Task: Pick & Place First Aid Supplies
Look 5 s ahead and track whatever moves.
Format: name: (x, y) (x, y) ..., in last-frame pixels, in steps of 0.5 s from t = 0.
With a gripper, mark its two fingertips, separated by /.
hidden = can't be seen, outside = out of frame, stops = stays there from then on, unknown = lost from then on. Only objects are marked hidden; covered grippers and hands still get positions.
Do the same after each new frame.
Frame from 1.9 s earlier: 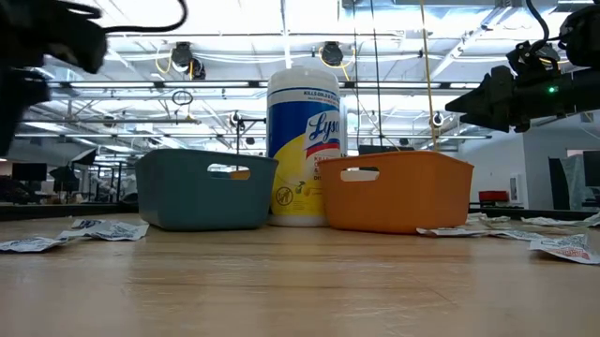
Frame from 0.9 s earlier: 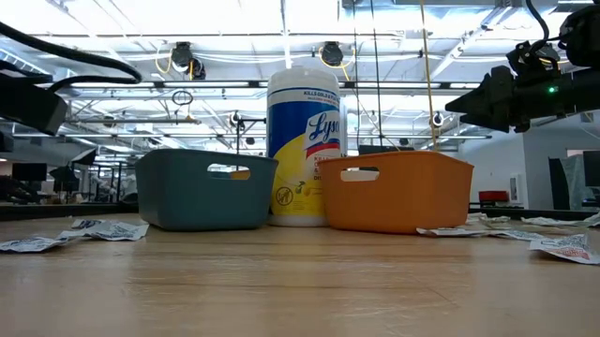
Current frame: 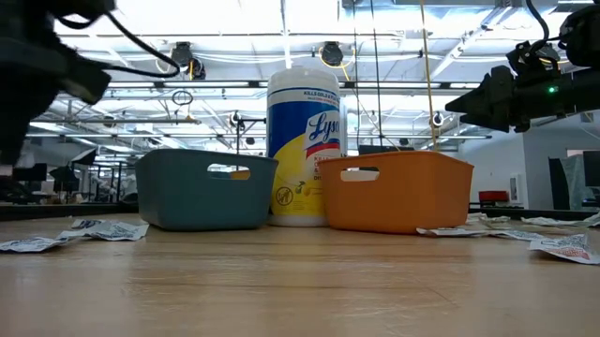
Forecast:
white first aid packet: (3, 170) (100, 134) (169, 147) hidden hidden hidden hidden hidden hidden hidden hidden
white first aid packet: (34, 244) (34, 244) (34, 244) (34, 244) (34, 244) (34, 244) (35, 243) (38, 239) (20, 238) (5, 174) (47, 111)
robot's left gripper: outside (104, 137)/(104, 137) (173, 162)/(173, 162) (182, 170)/(190, 168) (179, 150)/(181, 141) (149, 133)/(123, 119) (58, 128)/outside (42, 212)/outside (19, 256)/outside outside outside

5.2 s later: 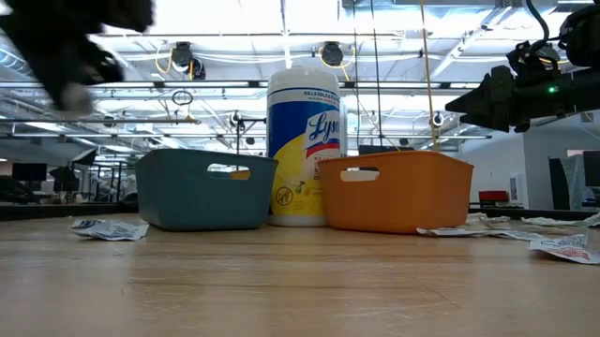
white first aid packet: (113, 230) (113, 230) (113, 230) (113, 230) (113, 230) (113, 230) (113, 230) (113, 230) (113, 230) (112, 229) (106, 193)
robot's left gripper: (57, 113)/(57, 113) (179, 115)/(179, 115) (199, 156)/(199, 156) (201, 165)/(204, 163) (186, 167)/(191, 153) (148, 157)/(122, 138) (145, 142)/(107, 133) (90, 162)/(12, 149) (126, 228)/(68, 240) (108, 240)/(72, 245) (80, 215)/(79, 215)

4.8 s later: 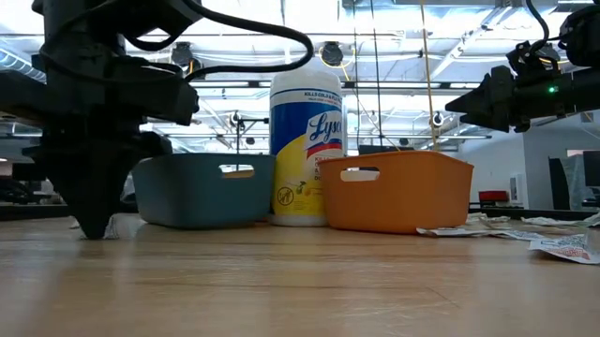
white first aid packet: (111, 227) (108, 154) (145, 124) (189, 128) hidden hidden hidden hidden hidden hidden hidden
robot's left gripper: (86, 242)/(83, 242) (85, 151)/(84, 151) (153, 124)/(153, 124) (199, 155)/(199, 155) (203, 172)/(204, 172) (196, 155)/(207, 147) (161, 138)/(168, 128) (99, 160)/(103, 146) (85, 203)/(85, 196) (88, 229)/(86, 228) (74, 235)/(73, 235)

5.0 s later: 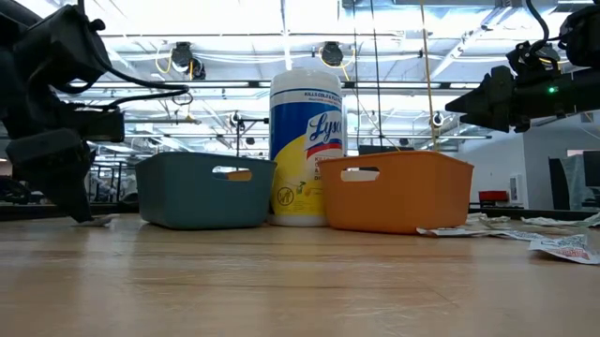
blue and white packet: (96, 221) (90, 179) (144, 154) (187, 134) hidden hidden hidden hidden hidden hidden hidden
robot's left gripper: (74, 235)/(73, 235) (79, 176)/(79, 176) (136, 140)/(136, 140) (190, 146)/(190, 146) (188, 187)/(189, 187) (197, 143)/(216, 135) (173, 100)/(185, 88) (153, 87)/(162, 75) (141, 97)/(156, 89) (138, 101)/(155, 93) (140, 107)/(156, 100)

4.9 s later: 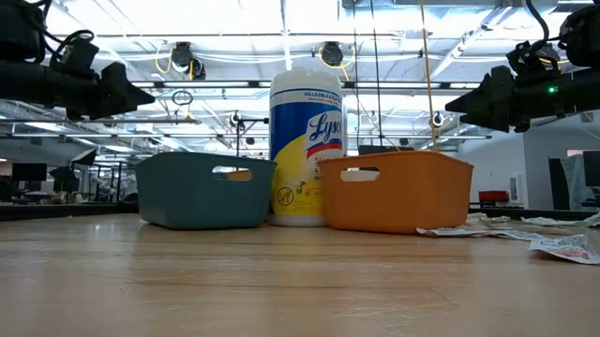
robot's right gripper: (449, 112)/(463, 119) (449, 112)/(463, 118) (449, 110)/(463, 119) (455, 105)/(479, 112) (439, 97)/(469, 110) (439, 116)/(471, 119) (443, 145)/(477, 146) (435, 172)/(470, 172) (445, 203)/(479, 200) (455, 203)/(469, 202) (459, 177)/(459, 177)

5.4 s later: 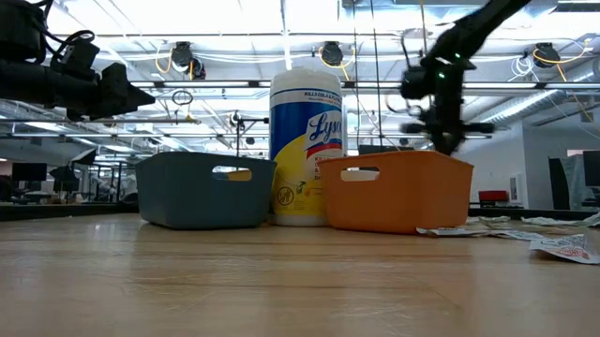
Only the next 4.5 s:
robot's right gripper: (438, 155)/(438, 155) (380, 141)/(380, 141) (372, 181)/(372, 181) (371, 183)/(379, 183) (383, 160)/(394, 160) (420, 157)/(431, 156) (437, 186)/(447, 184) (442, 205)/(452, 204) (451, 208)/(452, 208) (456, 173)/(457, 173)

